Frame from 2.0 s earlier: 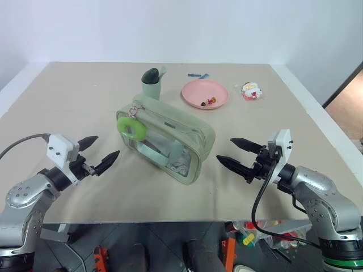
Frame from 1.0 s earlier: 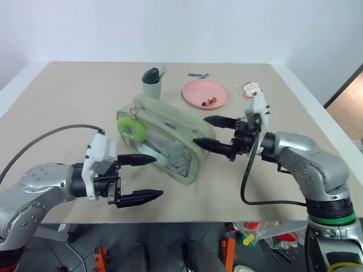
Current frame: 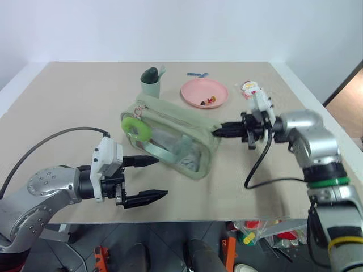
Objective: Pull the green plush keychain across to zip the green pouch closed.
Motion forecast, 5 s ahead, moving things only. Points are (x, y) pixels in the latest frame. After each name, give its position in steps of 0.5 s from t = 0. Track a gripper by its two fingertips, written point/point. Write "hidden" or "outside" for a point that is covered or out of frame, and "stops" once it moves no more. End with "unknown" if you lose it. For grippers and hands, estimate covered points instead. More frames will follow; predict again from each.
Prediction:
green zippered pouch: (171, 137) (174, 128) (176, 128) (174, 128) (173, 130) (176, 135) stops
green plush ring keychain: (136, 128) (145, 125) (147, 125) (145, 124) (144, 128) (151, 140) (151, 140) (154, 140) (159, 139) (163, 131) (172, 97)
left gripper: (159, 160)/(168, 192) (163, 160)/(172, 191) (159, 154)/(169, 183) (162, 146)/(174, 173) (163, 148)/(175, 175) (161, 145)/(174, 172) (143, 138)/(162, 161) (137, 132)/(158, 150) (145, 144)/(158, 155) (152, 140)/(155, 142) (164, 101)/(167, 104)
right gripper: (214, 129)/(212, 133) (213, 105)/(212, 118) (229, 99)/(220, 120) (216, 115)/(206, 130) (208, 128)/(206, 132) (218, 128)/(216, 133) (218, 130)/(215, 135) (217, 129)/(214, 134) stops

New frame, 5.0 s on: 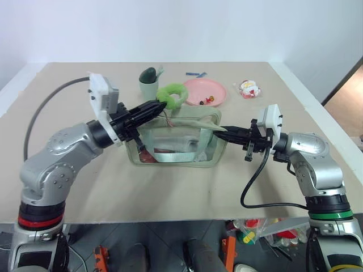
green zippered pouch: (175, 136) (175, 136) (175, 137) (174, 136) (175, 137) (177, 138) (179, 138) (180, 138) (185, 137) (190, 134) (190, 134)
green plush ring keychain: (172, 97) (180, 112) (175, 116) (172, 114) (173, 116) (176, 118) (177, 118) (180, 116) (209, 96) (271, 114) (243, 146)
left gripper: (164, 101)/(167, 104) (174, 117)/(177, 123) (148, 121)/(161, 147) (118, 121)/(138, 138) (133, 128)/(136, 131) (136, 129)/(138, 132) (137, 129)/(140, 132) (138, 129)/(141, 132) (143, 124)/(146, 126) (147, 121)/(150, 124) (150, 120)/(153, 123)
right gripper: (215, 127)/(212, 132) (215, 127)/(213, 132) (216, 128)/(213, 133) (215, 126)/(212, 131) (215, 128)/(212, 133) (214, 99)/(208, 132) (178, 100)/(171, 129) (171, 110)/(168, 117) (203, 89)/(200, 97) (267, 107)/(263, 113) (237, 140)/(234, 145)

